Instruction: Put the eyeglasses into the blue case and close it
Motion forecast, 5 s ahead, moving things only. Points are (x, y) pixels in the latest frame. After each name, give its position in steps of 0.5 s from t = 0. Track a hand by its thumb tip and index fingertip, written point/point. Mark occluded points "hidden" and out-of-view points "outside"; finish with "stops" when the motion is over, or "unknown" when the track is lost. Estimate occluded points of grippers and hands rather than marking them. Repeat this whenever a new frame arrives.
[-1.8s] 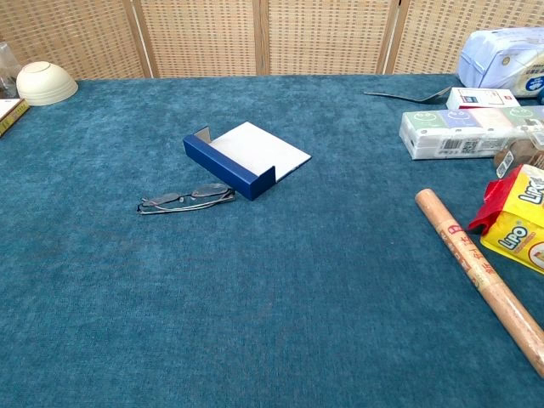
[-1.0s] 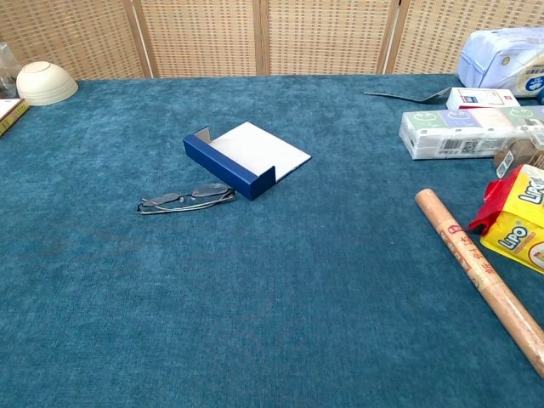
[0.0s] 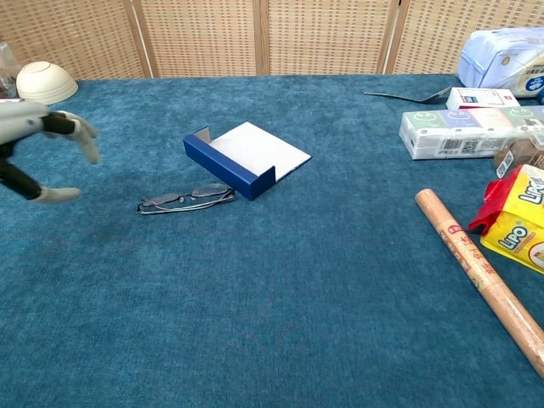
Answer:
five-fingered robot hand: (78, 193)/(95, 160) (149, 196)/(158, 166) (179, 211)/(183, 183) (189, 207)/(190, 187) (189, 201)/(191, 191) (183, 199)/(186, 195) (179, 199)/(184, 197) (181, 201)/(186, 198) (184, 203)/(188, 199) (184, 207)/(191, 199) (185, 209)/(194, 200)

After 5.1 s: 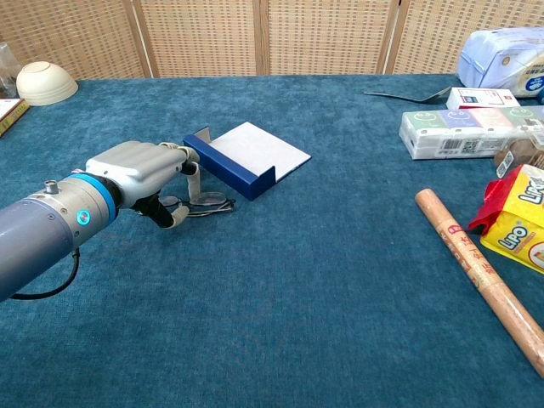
thin-framed eyeglasses: (187, 206) (180, 207) (160, 210) (146, 191) (167, 144) (219, 119) (260, 120) (264, 144) (258, 157) (248, 158) (248, 158)
five-fingered robot hand: (186, 208)/(196, 201) (173, 201)/(179, 204) (156, 201)/(161, 207) (142, 181)/(148, 189) (164, 134)/(170, 142) (216, 110)/(222, 117) (256, 110)/(261, 116) (261, 134)/(265, 139) (253, 146)/(258, 152) (239, 147)/(245, 149) (237, 132)/(240, 133)

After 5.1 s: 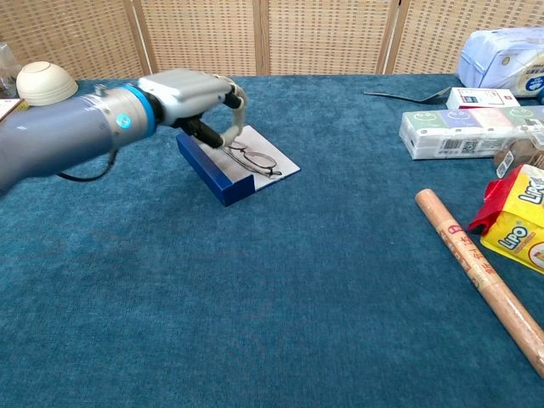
thin-framed eyeglasses: (248, 158) (248, 158) (247, 158) (218, 165) (187, 177) (157, 187) (157, 187) (157, 187) (168, 184) (187, 186) (207, 190)
blue glasses case: (235, 163) (235, 163) (235, 163) (232, 167) (213, 179) (181, 188) (181, 188) (181, 188) (190, 190) (207, 200) (219, 213)
five-fingered robot hand: (236, 129)/(239, 130) (238, 128)/(231, 134) (268, 134)/(257, 152) (238, 142)/(223, 162) (203, 156)/(185, 176) (146, 147)/(130, 173) (98, 129)/(87, 158) (116, 148)/(111, 159) (167, 142)/(160, 148) (215, 144)/(207, 150) (252, 157)/(246, 165)

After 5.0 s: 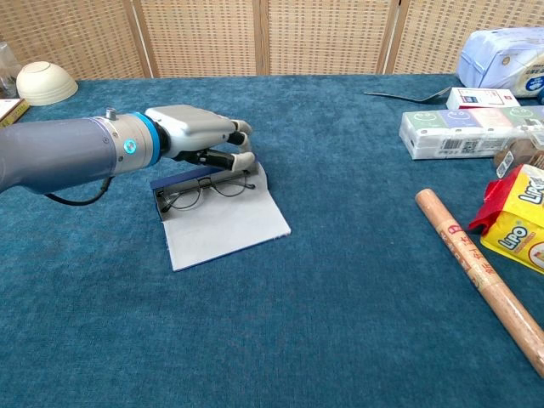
thin-framed eyeglasses: (207, 190) (217, 200) (217, 200) (216, 200) (208, 201) (184, 205) (182, 205) (181, 205) (182, 207) (185, 217) (194, 232)
blue glasses case: (219, 213) (215, 227) (215, 227) (214, 227) (205, 228) (178, 233) (176, 234) (175, 234) (176, 236) (179, 248) (185, 266)
five-fingered robot hand: (252, 157)/(246, 165) (271, 170)/(268, 174) (282, 160)/(283, 165) (309, 180)/(303, 186) (279, 185)/(272, 189) (246, 179)/(243, 182) (219, 143)/(232, 138) (206, 151)/(222, 147) (219, 180)/(235, 174) (224, 198)/(241, 191) (233, 216)/(253, 208)

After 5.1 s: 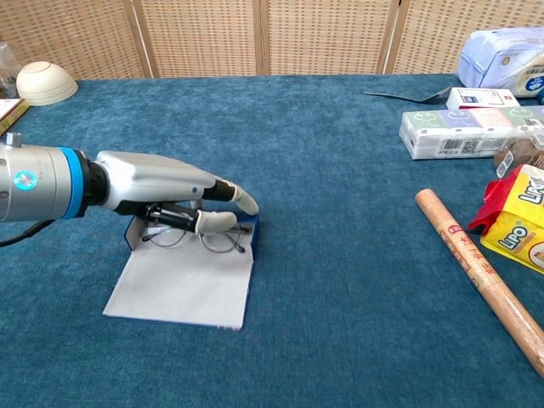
thin-framed eyeglasses: (196, 235) (187, 250) (184, 252) (185, 254) (171, 268) (154, 283) (140, 295) (115, 309) (88, 321) (73, 328) (73, 330)
blue glasses case: (186, 269) (177, 285) (174, 287) (174, 291) (155, 308) (135, 325) (120, 338) (94, 354) (75, 366) (68, 373) (67, 375)
five-fingered robot hand: (235, 219)/(255, 212) (218, 234)/(244, 224) (219, 228)/(246, 218) (263, 249)/(286, 239) (234, 266)/(263, 254) (203, 282)/(238, 268) (183, 297)/(222, 280) (154, 312)/(198, 291) (122, 320)/(173, 297) (111, 314)/(160, 292) (133, 326)/(181, 303)

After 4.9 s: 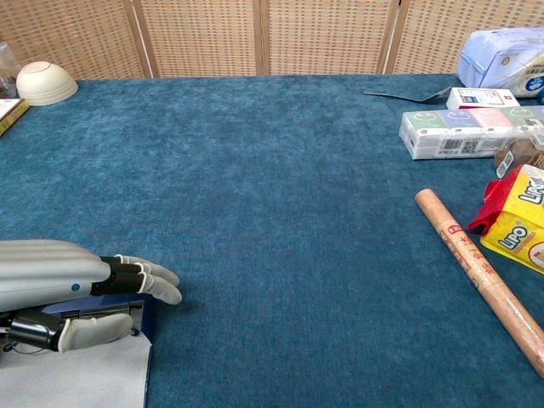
thin-framed eyeglasses: (73, 328) (74, 337) (72, 342) stops
blue glasses case: (68, 373) (65, 382) (59, 387) stops
five-fingered robot hand: (131, 323)/(178, 301) (142, 338)/(191, 313) (135, 353)/(186, 326) (131, 300)/(185, 264) (28, 296)/(95, 211) outside outside outside outside outside outside

